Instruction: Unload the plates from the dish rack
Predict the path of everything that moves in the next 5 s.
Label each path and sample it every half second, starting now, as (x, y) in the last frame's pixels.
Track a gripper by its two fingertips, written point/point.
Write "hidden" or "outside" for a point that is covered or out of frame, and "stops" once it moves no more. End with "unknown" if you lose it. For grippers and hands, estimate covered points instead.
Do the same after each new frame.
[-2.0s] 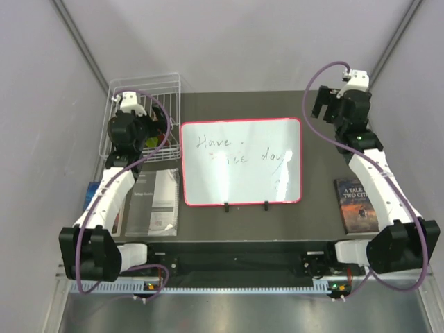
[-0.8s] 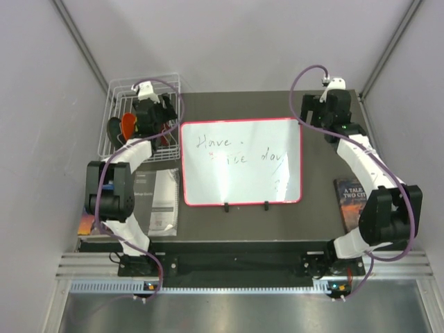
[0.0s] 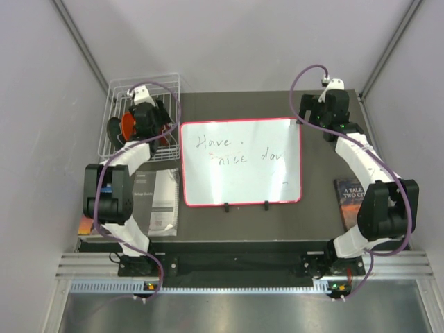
red floral plate: (162, 126) (162, 126) (161, 125) (160, 114) (161, 89) (192, 85) (221, 75) (246, 83) (249, 74) (249, 78) (271, 86)
robot's left gripper: (148, 116)/(164, 111) (151, 125)/(163, 121) (154, 126)/(157, 126) (150, 114)/(154, 114) (151, 86)/(154, 86) (185, 84)/(187, 83) (214, 73)/(216, 73) (239, 81)/(240, 81) (240, 72)/(241, 71) (240, 75)/(241, 75) (221, 78)/(230, 76)
robot's right gripper: (299, 114)/(323, 116) (299, 114)/(323, 116) (299, 114)/(323, 116) (299, 114)/(322, 116) (293, 106)/(316, 107) (274, 83)/(292, 81) (261, 82)/(271, 82) (256, 81)/(264, 81) (255, 82)/(259, 82) (257, 83)/(257, 83) (277, 89)/(277, 89)

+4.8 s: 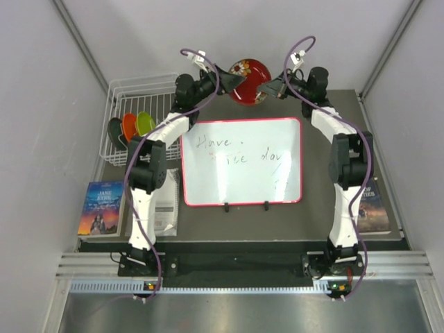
red floral plate: (249, 82) (296, 91) (318, 112) (322, 126) (325, 135) stops
lime green plate: (147, 129) (147, 129) (147, 129) (147, 129) (147, 129) (147, 129) (147, 129) (147, 129) (148, 128) (147, 123) (153, 100)
robot's left gripper: (236, 78)/(244, 76) (188, 72)/(200, 68) (161, 93)/(181, 88) (157, 106)/(178, 102) (156, 106)/(177, 102) (147, 110)/(170, 106) (134, 120)/(156, 113) (130, 128)/(148, 121) (139, 131)/(144, 129) (140, 126)/(142, 126) (140, 102)/(142, 101)
robot's right gripper: (259, 87)/(259, 87) (317, 85)/(317, 85) (325, 122)/(325, 122) (330, 136)/(330, 136) (330, 139)/(338, 147) (337, 143)/(348, 152) (344, 135)/(356, 144) (342, 135)/(354, 144) (342, 135)/(354, 144) (342, 136)/(354, 145) (329, 119)/(349, 127)

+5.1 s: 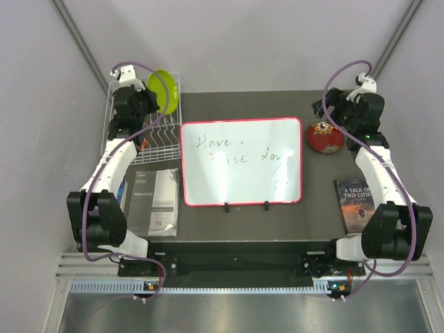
lime green plate: (162, 92) (218, 88) (242, 87) (265, 91) (330, 94) (328, 123) (325, 130) (325, 133) (325, 136) stops
robot's left gripper: (154, 94)/(155, 94) (208, 90)/(209, 89) (232, 88)/(233, 88) (231, 91)/(239, 90) (171, 83)/(186, 81) (133, 101)/(153, 95) (131, 105)/(151, 98) (130, 107)/(150, 100) (128, 110)/(149, 103) (116, 114)/(137, 106) (120, 129)/(138, 120)
robot's right gripper: (314, 104)/(334, 110) (270, 83)/(283, 84) (252, 88)/(262, 88) (258, 92)/(259, 92) (338, 100)/(339, 101) (335, 131)/(336, 132) (332, 132)/(333, 134) (329, 137)/(335, 142) (335, 140)/(346, 148) (339, 133)/(352, 140) (336, 127)/(349, 134)

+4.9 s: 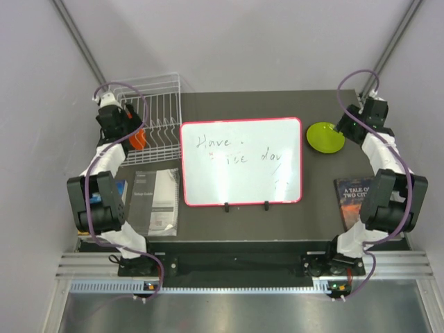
orange plate: (135, 131) (135, 131) (136, 131) (137, 120) (148, 102) (179, 90) (209, 93) (238, 95) (260, 88) (331, 109) (331, 126)
robot's left gripper: (119, 127)/(138, 119) (121, 131)/(134, 125) (125, 132)/(125, 132) (123, 128)/(124, 127) (133, 103)/(134, 102) (184, 89)/(185, 88) (215, 89)/(216, 89) (225, 93)/(226, 93) (210, 90)/(222, 89) (132, 94)/(151, 87) (120, 115)/(141, 107)
robot's right gripper: (336, 128)/(349, 135) (335, 127)/(348, 134) (335, 128)/(347, 135) (333, 128)/(346, 135) (326, 117)/(339, 123) (265, 87)/(280, 86) (246, 96)/(259, 94) (241, 97)/(250, 95) (268, 92)/(268, 92) (345, 113)/(346, 114) (335, 135)/(335, 136)

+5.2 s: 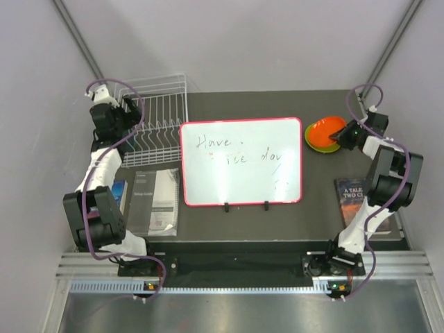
robot's left gripper: (118, 118)/(139, 109) (113, 122)/(134, 113) (108, 126)/(130, 117) (105, 129)/(127, 119) (106, 136)/(123, 128) (111, 132)/(119, 128) (112, 131)/(122, 126) (113, 129)/(124, 124) (114, 124)/(124, 119) (119, 128)/(128, 123) (120, 132)/(129, 127)
robot's right gripper: (331, 137)/(332, 138) (329, 132)/(339, 141) (330, 132)/(344, 140) (333, 134)/(348, 141) (328, 133)/(343, 140) (325, 134)/(340, 141) (323, 135)/(337, 142) (321, 136)/(336, 142) stops

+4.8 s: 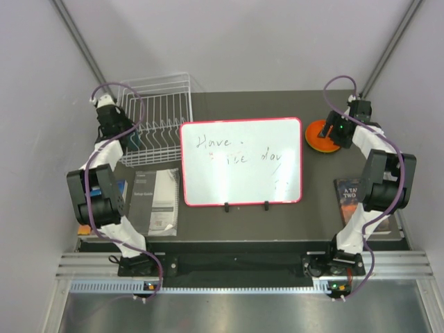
dark teal plate: (129, 135) (129, 135) (131, 134) (132, 119) (150, 98) (197, 89) (229, 90) (237, 94) (280, 91) (322, 110) (327, 127)
white wire dish rack: (153, 119) (153, 119) (155, 119) (160, 120) stops
robot's left gripper: (119, 130)/(128, 125) (122, 134)/(126, 132) (125, 133)/(128, 132) (124, 117)/(127, 117) (140, 96)/(143, 95) (191, 86)/(192, 85) (219, 87)/(220, 87) (227, 94)/(228, 93) (204, 83)/(213, 82) (145, 85)/(166, 82) (139, 111)/(162, 107)
robot's right gripper: (319, 136)/(333, 143) (319, 137)/(333, 144) (319, 138)/(333, 145) (328, 129)/(347, 135) (304, 111)/(322, 114) (255, 93)/(270, 92) (243, 95)/(256, 93) (247, 93)/(247, 93) (280, 94)/(281, 94) (343, 107)/(344, 108) (336, 130)/(337, 130)

